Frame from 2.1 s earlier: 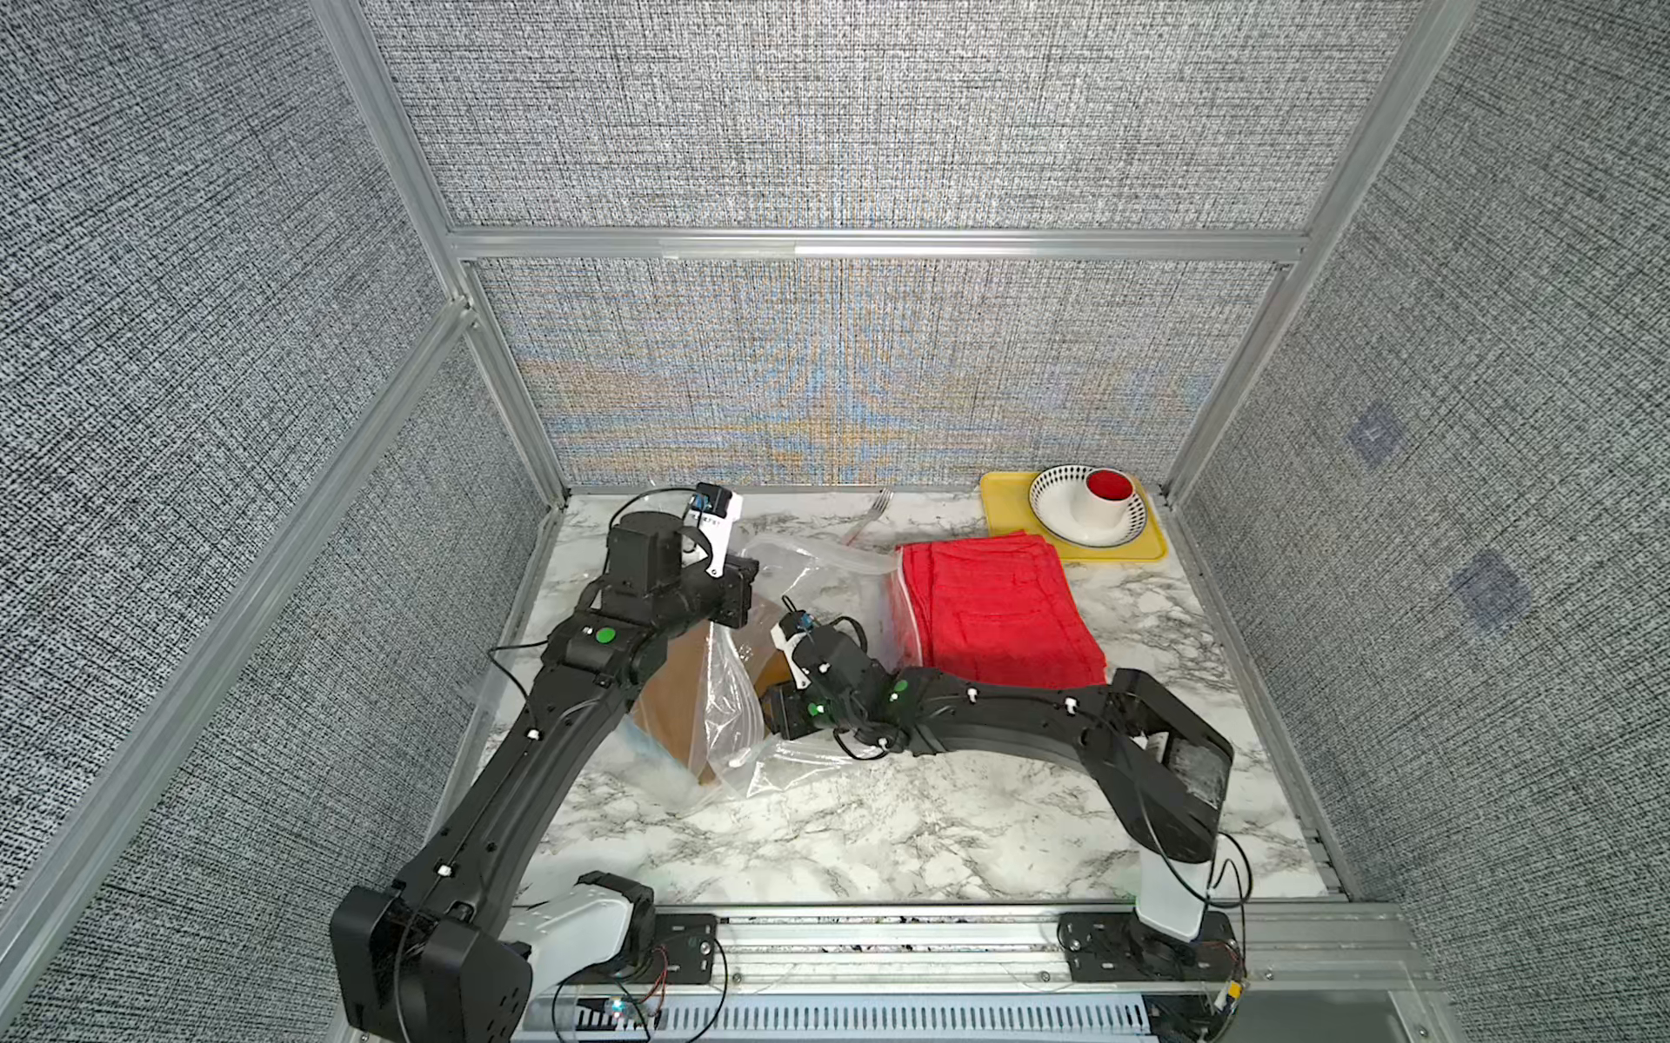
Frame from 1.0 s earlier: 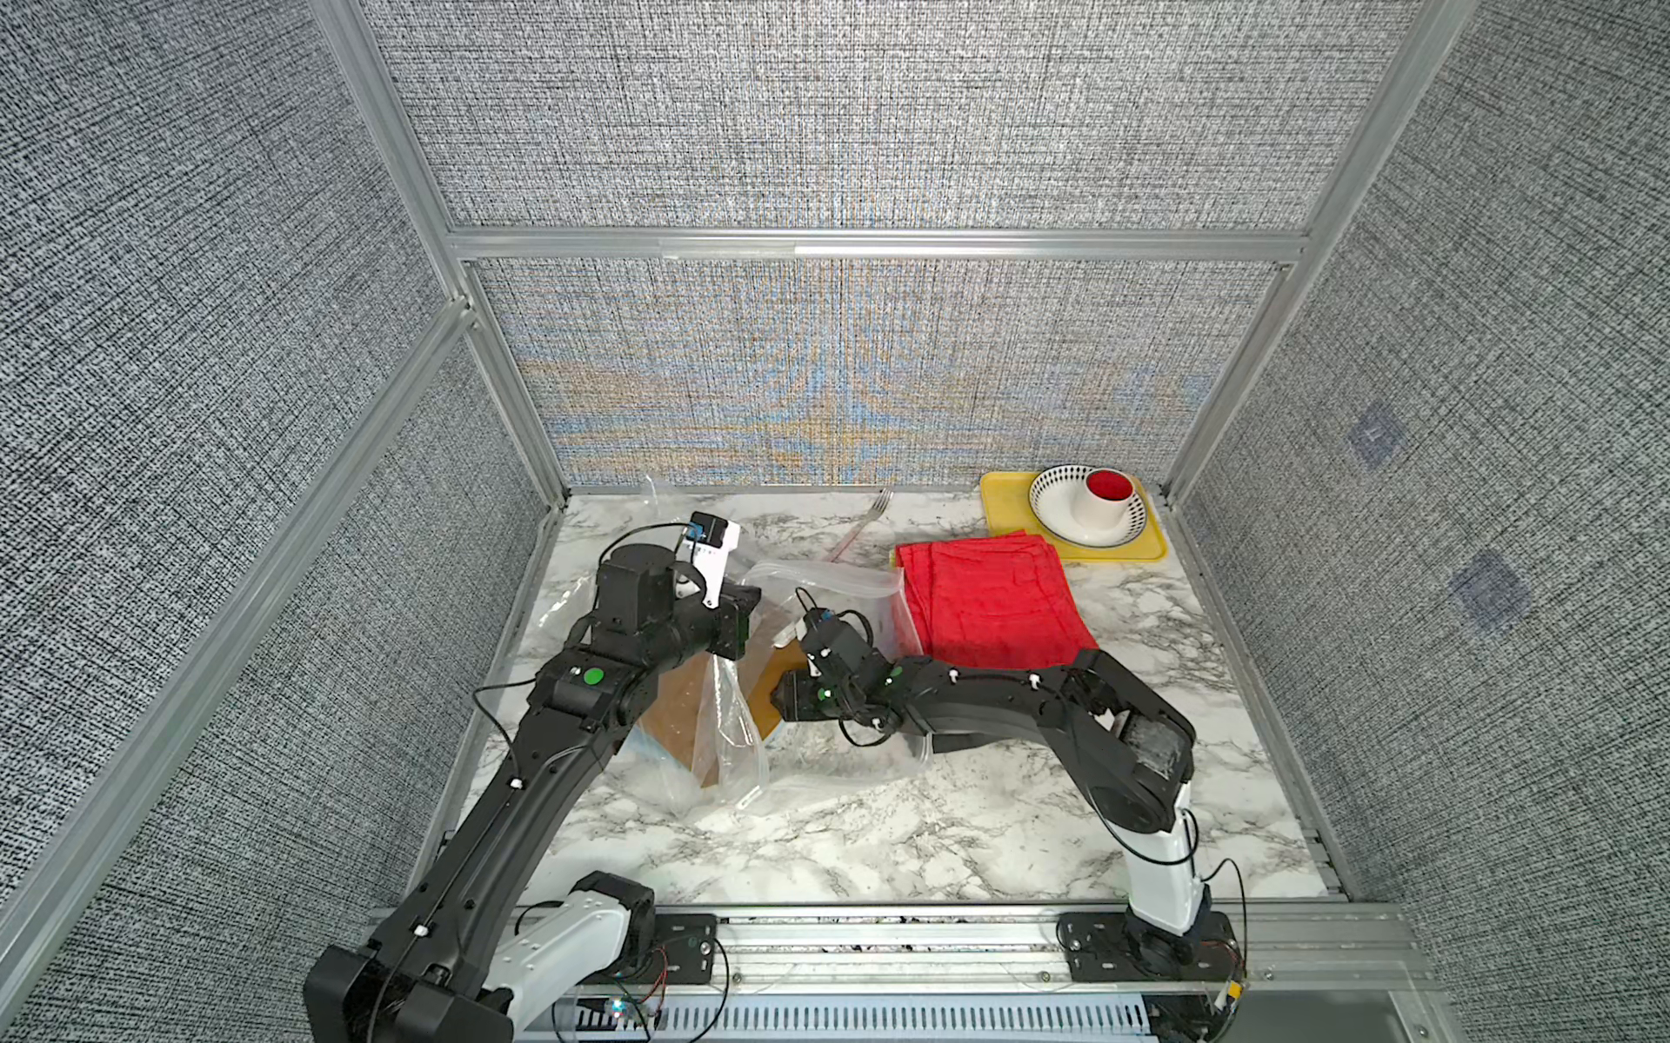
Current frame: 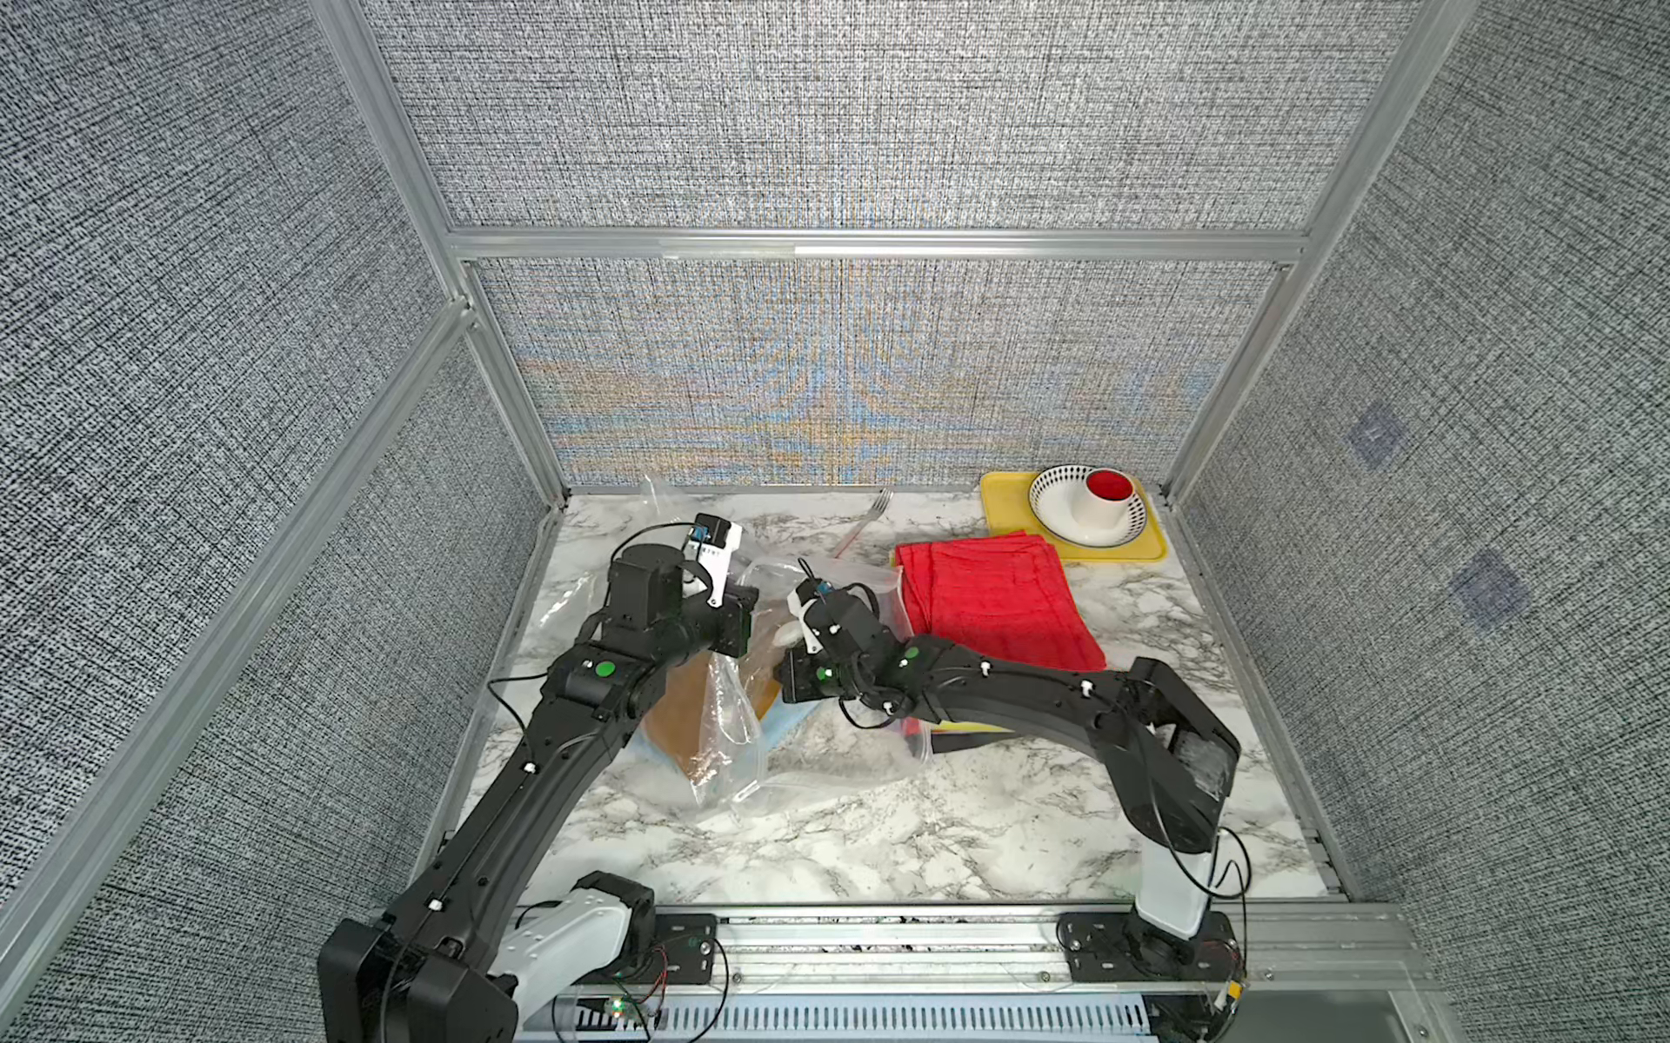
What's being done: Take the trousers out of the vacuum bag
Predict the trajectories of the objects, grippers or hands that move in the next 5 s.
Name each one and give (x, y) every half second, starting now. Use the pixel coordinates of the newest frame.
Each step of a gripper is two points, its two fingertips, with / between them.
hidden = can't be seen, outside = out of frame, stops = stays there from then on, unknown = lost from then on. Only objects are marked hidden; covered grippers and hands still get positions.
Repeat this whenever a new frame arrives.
brown folded trousers: (720, 699) (739, 699) (764, 698) (794, 696) (796, 696) (796, 696) (796, 696) (793, 696) (792, 697) (801, 699) (838, 697)
robot's right gripper: (776, 671)/(777, 671) (785, 665)/(786, 665) (866, 677)/(867, 676) (868, 700)/(881, 699) (847, 721)/(895, 722) (830, 732)/(879, 735) (819, 708)/(866, 712) (811, 712)/(857, 716) (820, 702)/(825, 702) (814, 673)/(819, 672) (838, 671)/(842, 668)

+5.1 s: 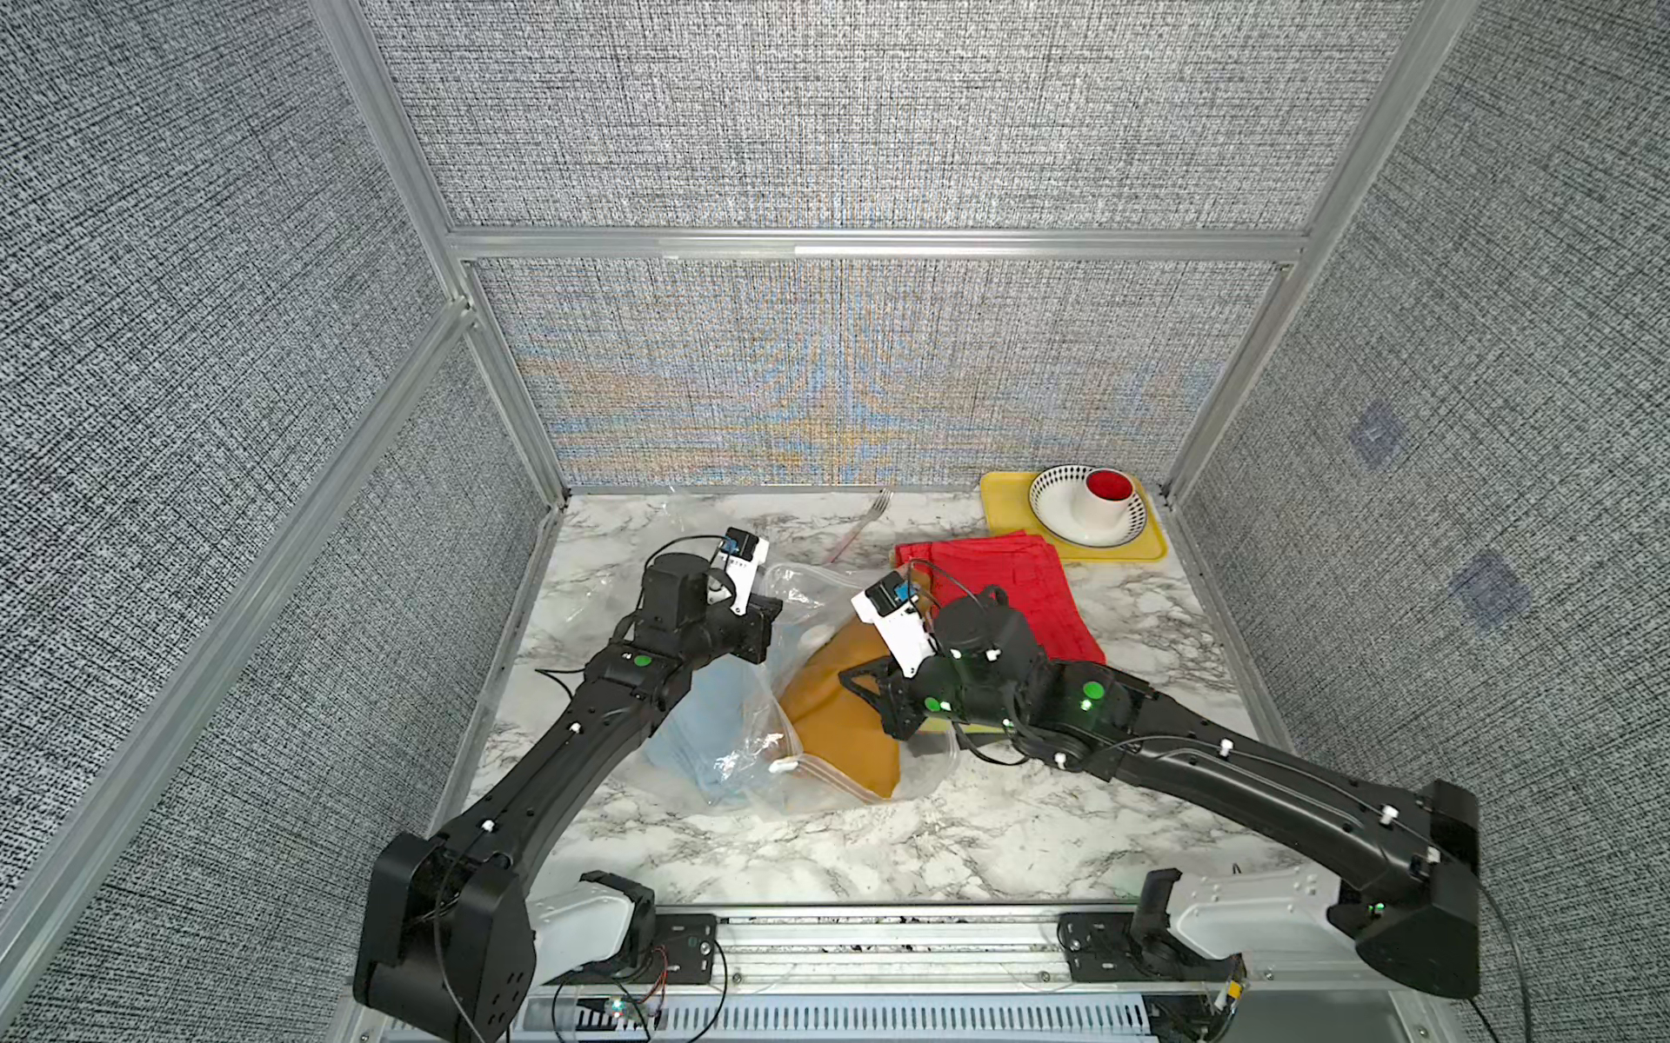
brown folded trousers: (845, 696) (869, 694) (945, 574) (999, 516) (1020, 480) (994, 467) (993, 480) (1000, 521) (1003, 555) (997, 578) (994, 588)
robot's left gripper: (780, 605)/(781, 605) (771, 625)/(772, 626) (747, 632)/(748, 633) (719, 635)/(721, 635) (656, 623)/(657, 622) (643, 621)/(644, 621) (639, 621)/(640, 621) (639, 622)/(640, 621) (642, 622)/(644, 622) (652, 621)/(653, 621) (657, 621)/(658, 621)
robot's right gripper: (840, 676)/(844, 673) (885, 637)/(888, 633) (983, 520)/(988, 518) (1034, 452)/(1039, 451) (1049, 434)/(1053, 434) (1023, 414)/(1025, 413) (1020, 433)/(1022, 433) (1030, 482)/(1032, 481) (1041, 524)/(1044, 524) (1035, 595)/(1038, 597) (1032, 610)/(1033, 614)

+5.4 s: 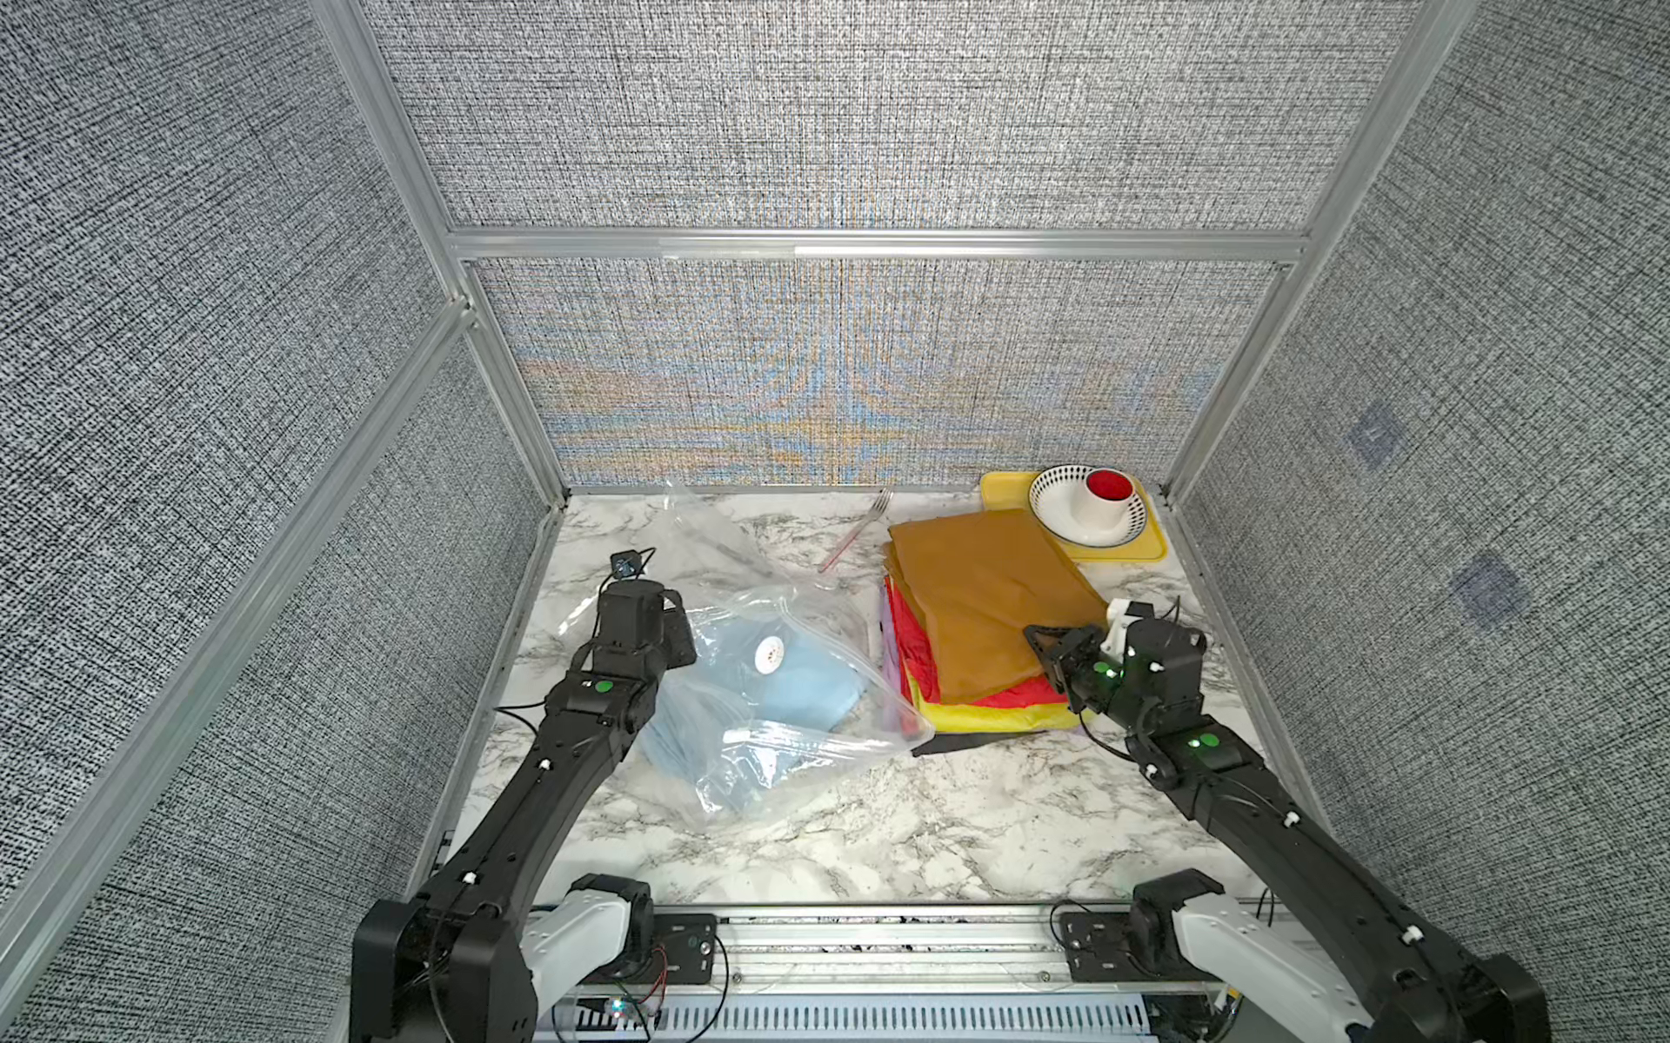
robot's left gripper: (660, 621)/(662, 620) (664, 620)/(665, 620) (677, 596)/(678, 596) (690, 581)/(692, 581) (688, 567)/(689, 567) (705, 566)/(707, 566) (725, 565)/(726, 565) (728, 562)/(729, 562) (737, 564)/(739, 565) stops
robot's right gripper: (1025, 631)/(1026, 635) (1006, 647)/(1014, 664) (1030, 650)/(1060, 666) (1025, 656)/(1051, 661) (974, 650)/(998, 653) (947, 627)/(972, 627) (855, 661)/(879, 644) (804, 696)/(832, 681) (789, 729)/(823, 725) (781, 746)/(813, 750) (771, 730)/(793, 735)

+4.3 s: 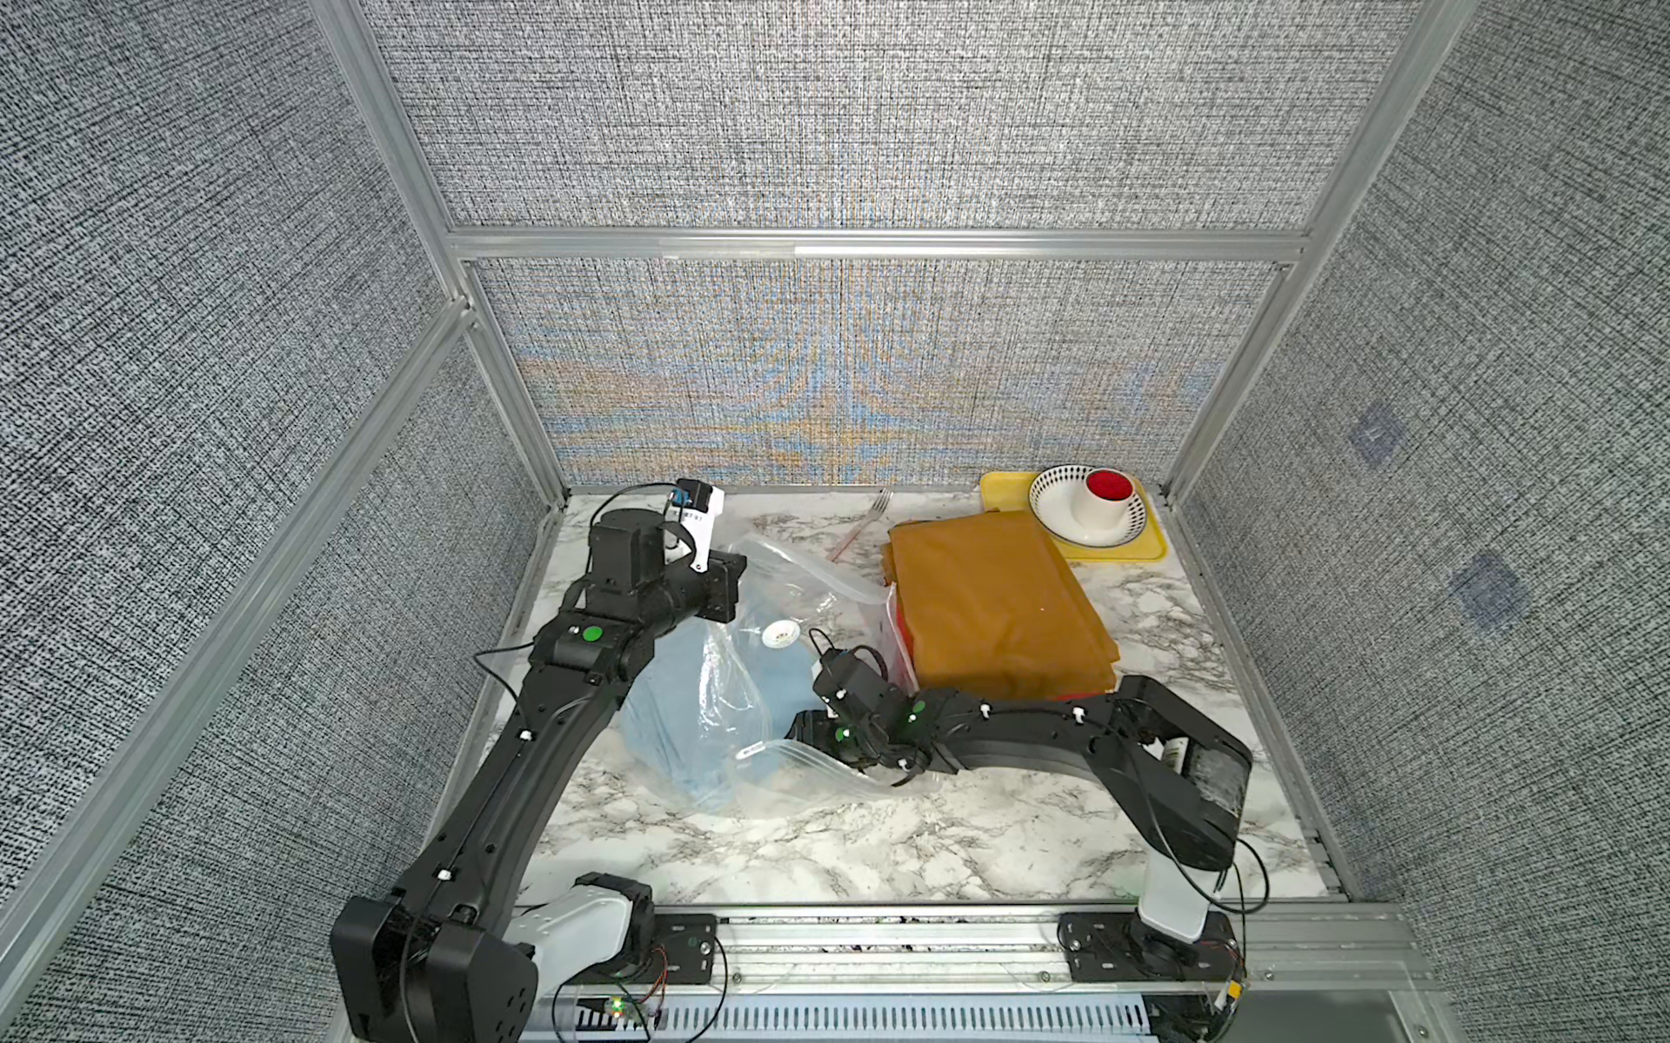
light blue folded trousers: (723, 707) (723, 707) (721, 702) (755, 689) (802, 685) (813, 690) (794, 696) (788, 693) (781, 690) (767, 683) (757, 681)
robot's right gripper: (784, 745)/(817, 747) (768, 736)/(800, 743) (782, 707)/(784, 707) (808, 656)/(811, 655) (881, 657)/(884, 656) (887, 664)/(903, 664) (862, 687)/(906, 689) (847, 703)/(892, 710) (837, 707)/(883, 721) (816, 695)/(858, 708) (785, 685)/(825, 690)

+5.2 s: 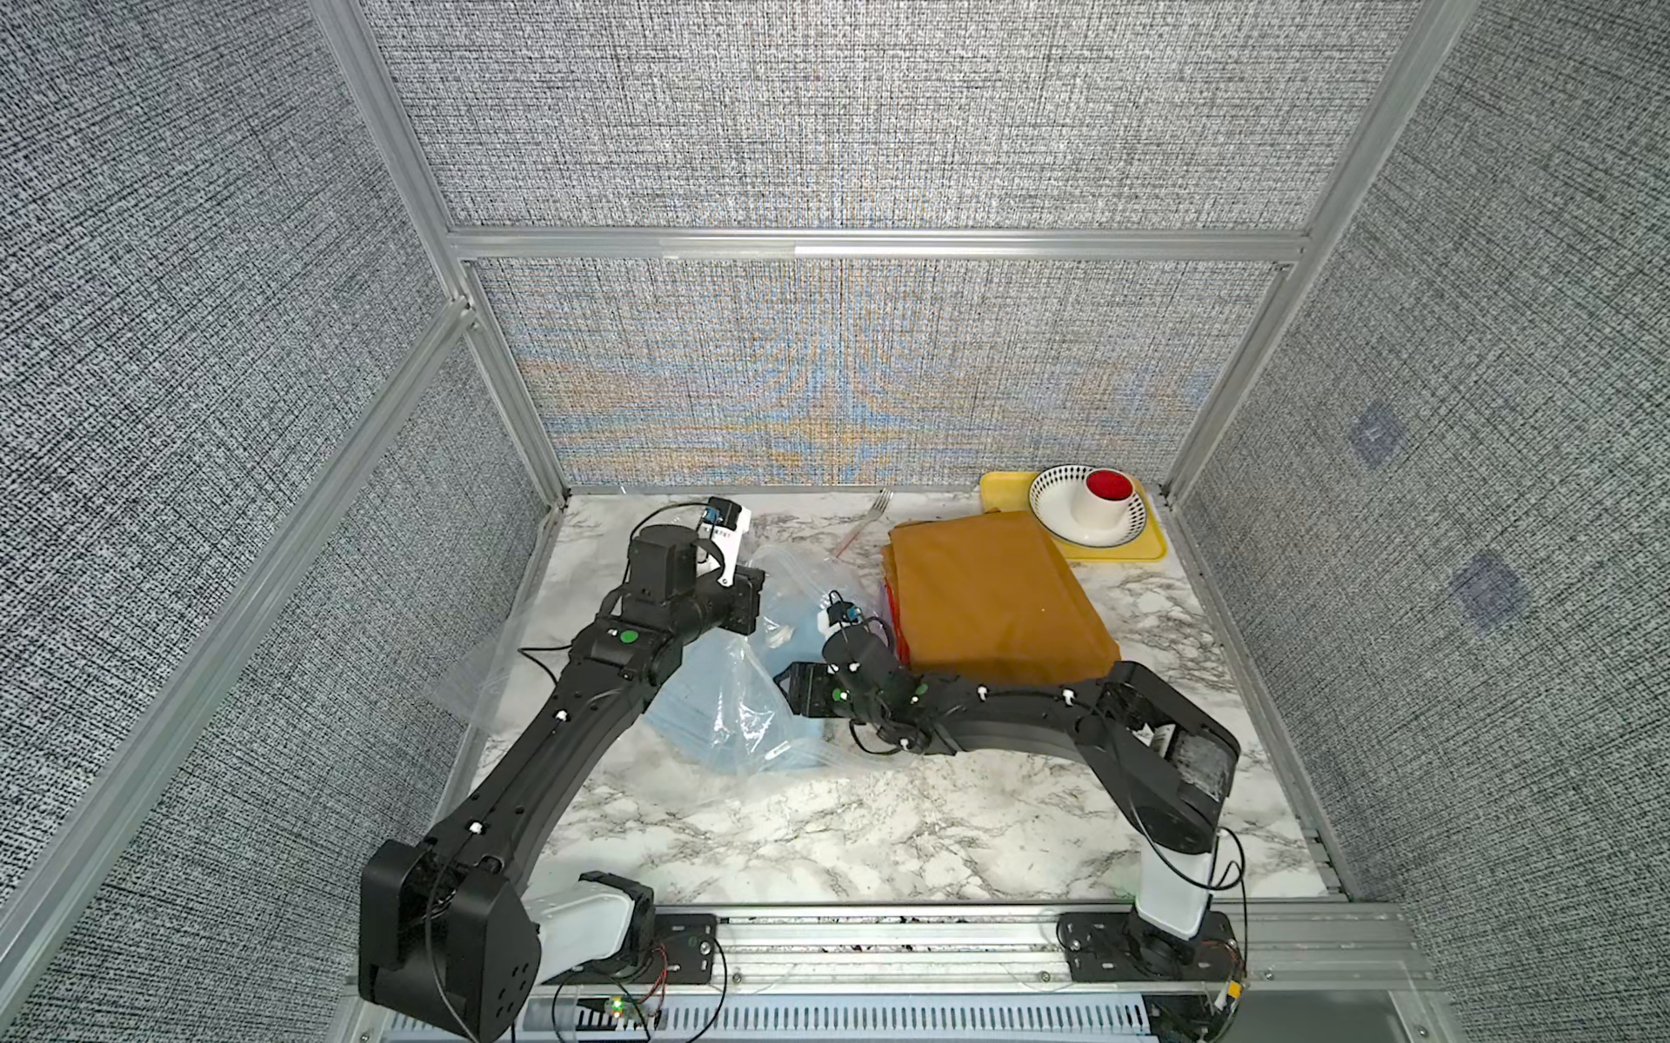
light blue folded trousers: (754, 681) (750, 676) (751, 674) (756, 677) (781, 685) (812, 694) (845, 667) (882, 588) (918, 508) (992, 433) (1002, 451)
clear plastic vacuum bag: (723, 654) (723, 654) (725, 656) (730, 661) (732, 668) (734, 674) (739, 679) (748, 683) (757, 686) (738, 665) (718, 641)
robot's left gripper: (762, 576)/(764, 576) (759, 575)/(760, 576) (758, 580)/(759, 580) (756, 593)/(757, 593) (757, 598)/(759, 599) (761, 596)/(762, 596) (759, 618)/(760, 618) (752, 639)/(753, 639) (744, 640)/(745, 641) (686, 608)/(688, 607) (660, 585)/(661, 585)
robot's right gripper: (775, 681)/(815, 683) (771, 683)/(809, 689) (778, 678)/(779, 678) (795, 664)/(800, 662) (803, 663)/(808, 659) (798, 691)/(802, 686) (815, 672)/(818, 665) (880, 531)/(886, 527) (964, 448)/(971, 448) (1017, 375)/(1024, 376) (1032, 392)/(1038, 394)

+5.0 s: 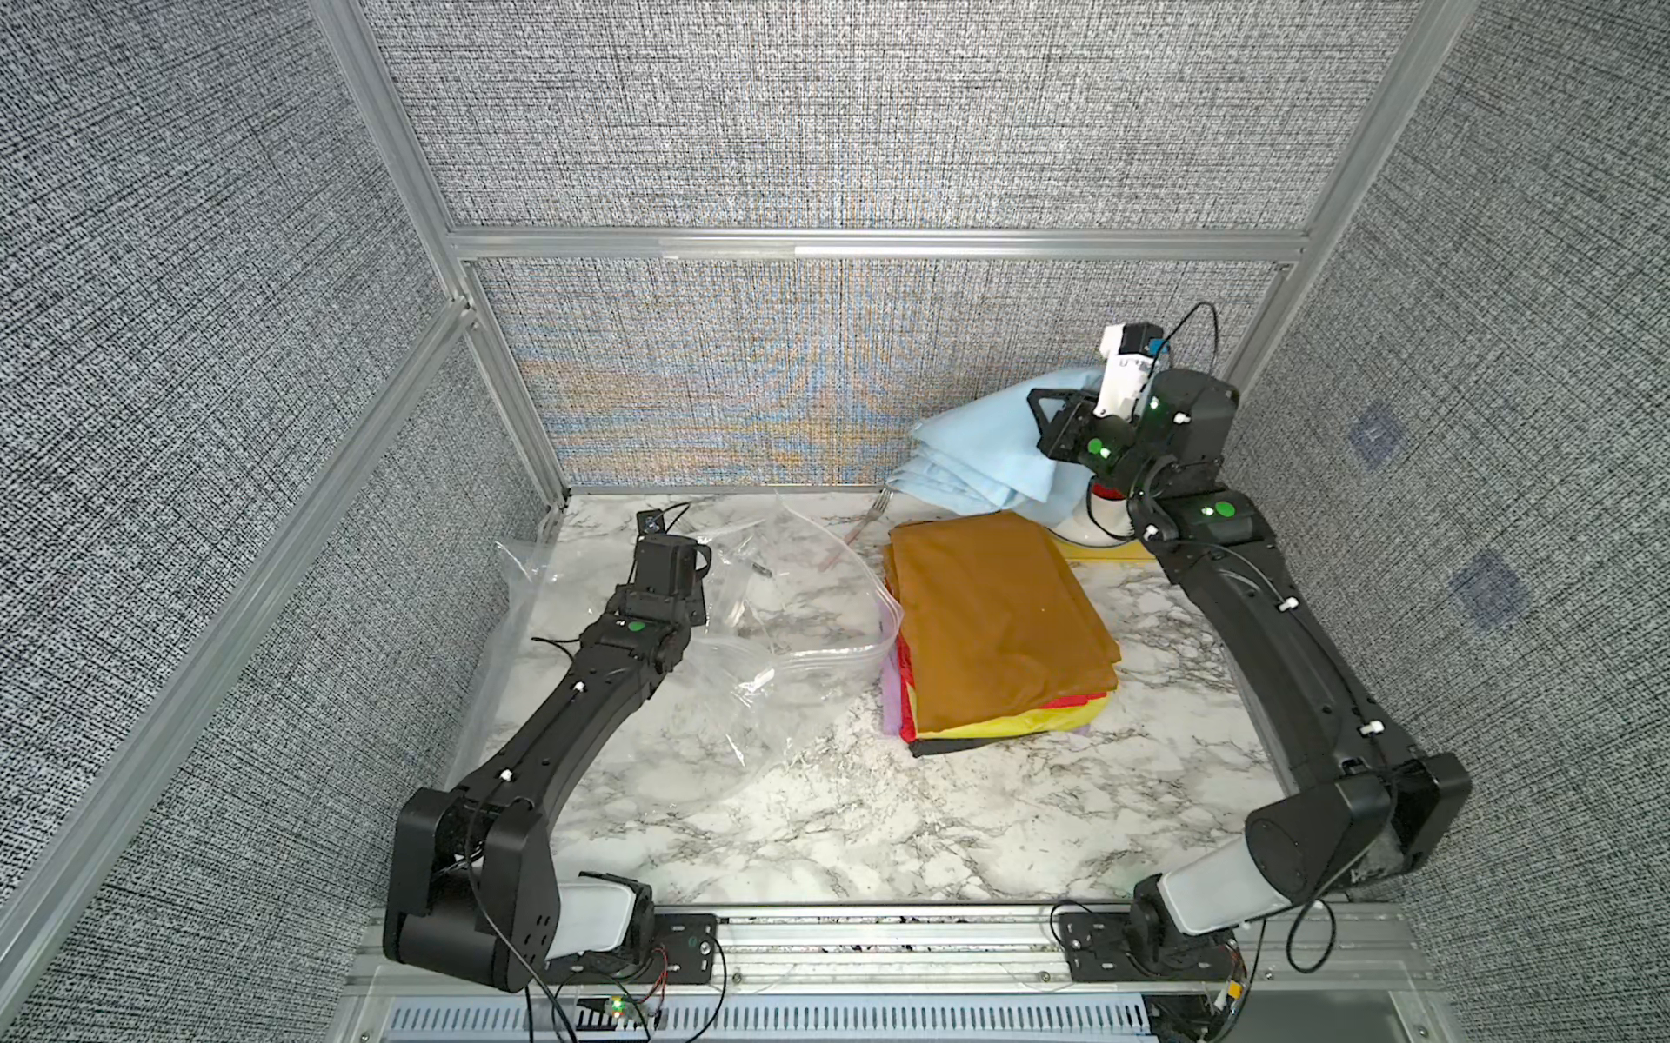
light blue folded trousers: (1002, 451) (998, 484) (989, 516) (979, 548) (971, 574) (975, 578) (973, 577) (963, 576) (959, 583) stops
robot's left gripper: (660, 585)/(661, 585) (656, 591)/(658, 591) (658, 592)/(659, 592) (659, 592)/(661, 592) (660, 573)/(675, 572) (665, 552)/(701, 553) (664, 522)/(705, 525) (723, 508)/(766, 519) (736, 525)/(777, 538) (737, 527)/(777, 541) (764, 523)/(803, 541)
robot's right gripper: (1032, 392)/(1038, 394) (1024, 433)/(1028, 434) (1043, 477)/(1046, 480) (1040, 548)/(1043, 552) (999, 604)/(1002, 608) (998, 602)/(1011, 614) (984, 654)/(1018, 668) (950, 648)/(981, 651) (961, 634)/(964, 634) (932, 666)/(960, 674) (1016, 654)/(1058, 675)

